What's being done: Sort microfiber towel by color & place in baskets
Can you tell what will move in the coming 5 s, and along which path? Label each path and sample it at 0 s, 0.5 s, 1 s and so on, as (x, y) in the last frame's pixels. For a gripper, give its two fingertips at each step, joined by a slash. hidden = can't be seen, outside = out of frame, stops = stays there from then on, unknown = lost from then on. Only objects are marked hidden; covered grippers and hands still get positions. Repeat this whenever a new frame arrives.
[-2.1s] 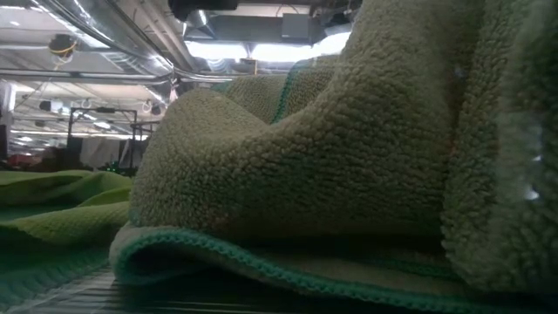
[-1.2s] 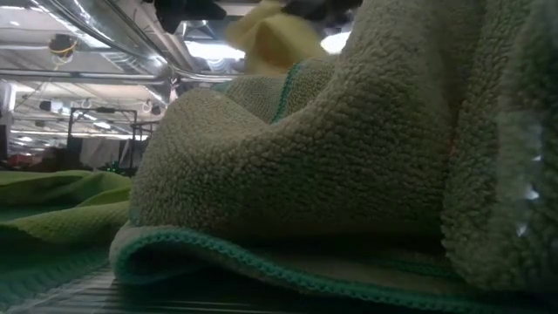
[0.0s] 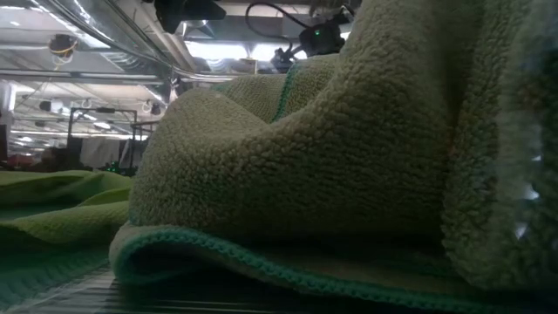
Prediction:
lime green towel: (61, 192) (61, 192) (61, 192) (61, 192) (61, 192) (61, 192) (61, 189) (61, 185) (65, 161) (96, 100) (188, 27)
left gripper: (169, 32)/(226, 14) outside outside outside outside (65, 184)/(72, 183) (69, 182)/(76, 181) (73, 179)/(82, 178) (85, 144)/(94, 142) (103, 77)/(113, 75) outside
right gripper: (270, 100)/(283, 100) (276, 84)/(289, 86) (282, 68)/(295, 72) (288, 52)/(301, 58) (309, 52)/(320, 56) (330, 51)/(340, 54) outside outside outside outside outside

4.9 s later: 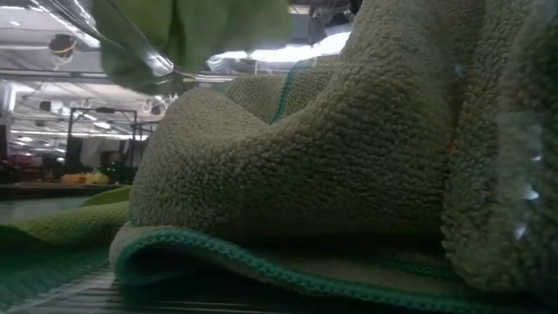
lime green towel: (183, 31) (208, 10) (222, 11) (239, 65) (236, 135) (239, 135) (244, 135) (292, 122) (292, 122) (294, 126) (295, 126)
pale green towel with teal trim: (357, 170) (357, 170) (357, 170) (359, 174) (366, 188) (366, 188) (366, 188) (366, 199) stops
left gripper: outside outside outside outside (301, 65)/(315, 60) (305, 60)/(320, 54) (292, 39)/(327, 35) outside outside outside outside

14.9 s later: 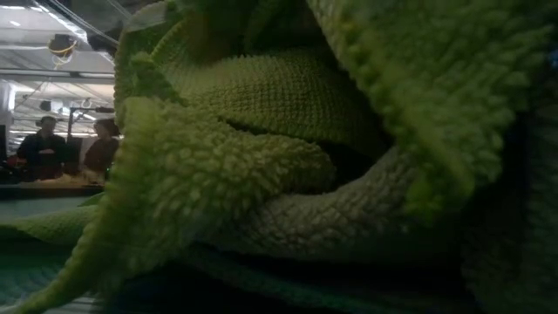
lime green ribbed towel: (92, 222) (92, 222) (92, 222) (92, 222) (112, 209) hidden hidden hidden hidden hidden hidden
left gripper: outside (122, 100)/(161, 87) (131, 135)/(159, 126) (140, 169)/(156, 166) (152, 133)/(163, 131) outside outside outside outside outside outside

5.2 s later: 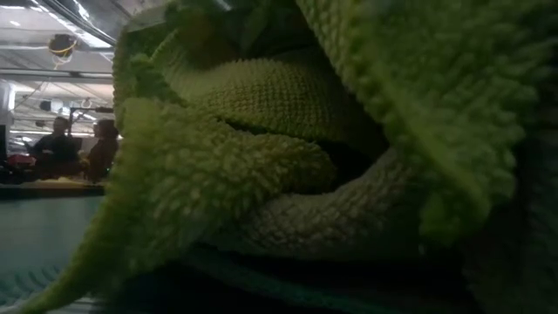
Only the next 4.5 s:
lime green towel: (296, 130) (304, 135) (320, 144) (351, 158) (371, 167) (382, 170) (387, 164) (391, 162) (392, 170) (392, 170)
lime green ribbed towel: hidden hidden hidden (370, 47) (410, 33) (410, 25) (412, 16) (409, 16) (401, 24) (401, 24)
pale green towel with teal trim: (366, 199) (364, 205) (357, 216) (347, 232) (341, 236) (336, 239) (338, 233) (341, 232) (342, 240) (342, 240)
clear plastic bin: (288, 166) (288, 166) (295, 166) (321, 165) (337, 164) (343, 163) (347, 159) (352, 158) (353, 162) (353, 162)
left gripper: outside outside outside (222, 105)/(249, 101) (240, 99)/(262, 95) (242, 88)/(264, 84) (251, 61)/(272, 57) (255, 41)/(277, 37) (253, 45)/(275, 41) (253, 48)/(275, 44)

